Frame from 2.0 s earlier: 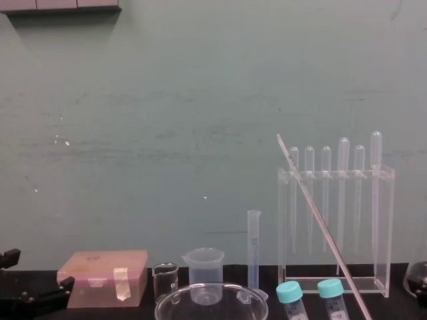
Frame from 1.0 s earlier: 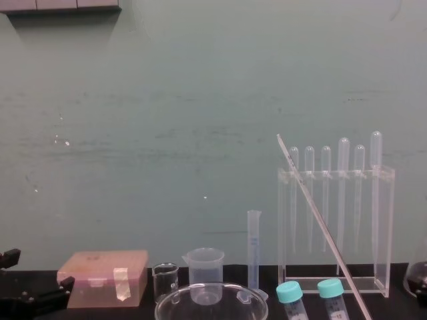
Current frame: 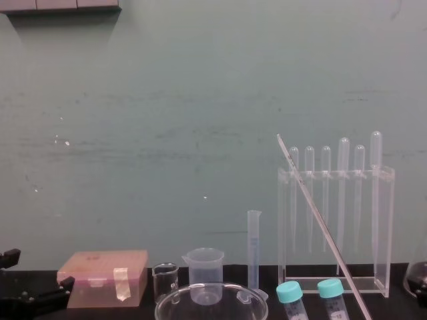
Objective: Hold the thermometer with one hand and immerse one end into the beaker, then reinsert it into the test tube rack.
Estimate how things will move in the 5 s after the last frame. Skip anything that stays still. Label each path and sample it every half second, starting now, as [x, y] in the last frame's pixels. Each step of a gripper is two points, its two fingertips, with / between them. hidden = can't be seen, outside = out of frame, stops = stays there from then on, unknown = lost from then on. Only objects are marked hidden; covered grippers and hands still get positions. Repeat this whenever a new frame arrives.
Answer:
glass thermometer with red bulb: [342, 264] [342, 264] [342, 264] [342, 264] [342, 264] [342, 264] [342, 264] [344, 260] [349, 234] [369, 195] [354, 46]
right gripper: [419, 297]/[410, 283] [409, 258]/[405, 249] [358, 184]/[392, 175] [294, 193]/[328, 181] [273, 197]/[309, 184] [272, 196]/[303, 184] [280, 193]/[296, 186] [290, 185]/[294, 183] [301, 151]/[305, 150] [337, 101]/[341, 101] outside

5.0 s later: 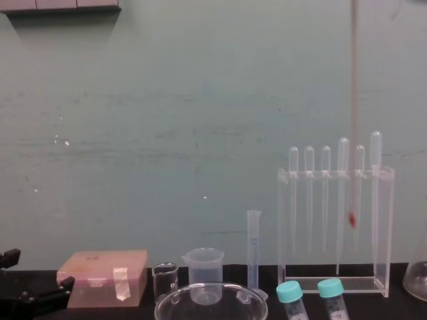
glass thermometer with red bulb: [354, 46] [228, 29] [199, 130] [211, 202] [211, 224] [209, 238] [206, 239] stops
right gripper: outside outside [170, 20]/[176, 22] [178, 108]/[183, 109] [177, 132]/[182, 133] [174, 147]/[179, 147] [171, 147]/[176, 147] stops

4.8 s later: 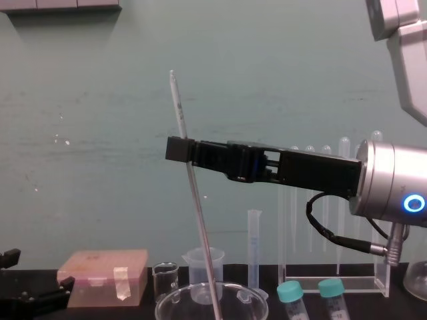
glass thermometer with red bulb: [204, 239] [204, 239] [204, 239] [204, 239] [204, 239] [204, 239] [204, 239] [204, 238] [205, 216] [227, 98] [326, 35]
right gripper: [167, 148]/[173, 148] [167, 148]/[173, 148] [167, 148]/[173, 148] [167, 148]/[173, 148] [167, 148]/[173, 148] [167, 148]/[173, 148] [167, 148]/[173, 148] [167, 145]/[173, 145] [170, 120]/[176, 121] [182, 31]/[187, 33] outside

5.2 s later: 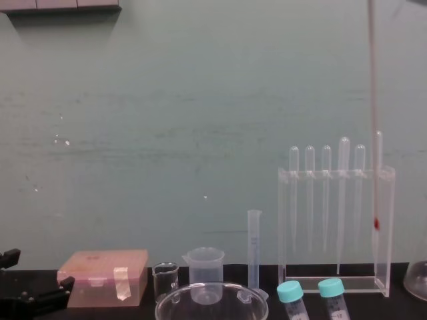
glass thermometer with red bulb: [372, 45] [404, 148] [390, 178] [375, 209] [370, 229] [370, 243] [363, 253] [352, 259] [342, 264] stops
right gripper: outside [378, 45]/[383, 46] [361, 82]/[366, 83] [344, 120]/[348, 120] [335, 144]/[340, 144] [333, 160]/[337, 159] [336, 156]/[347, 154] [343, 138]/[365, 136] [349, 124]/[379, 122] outside outside

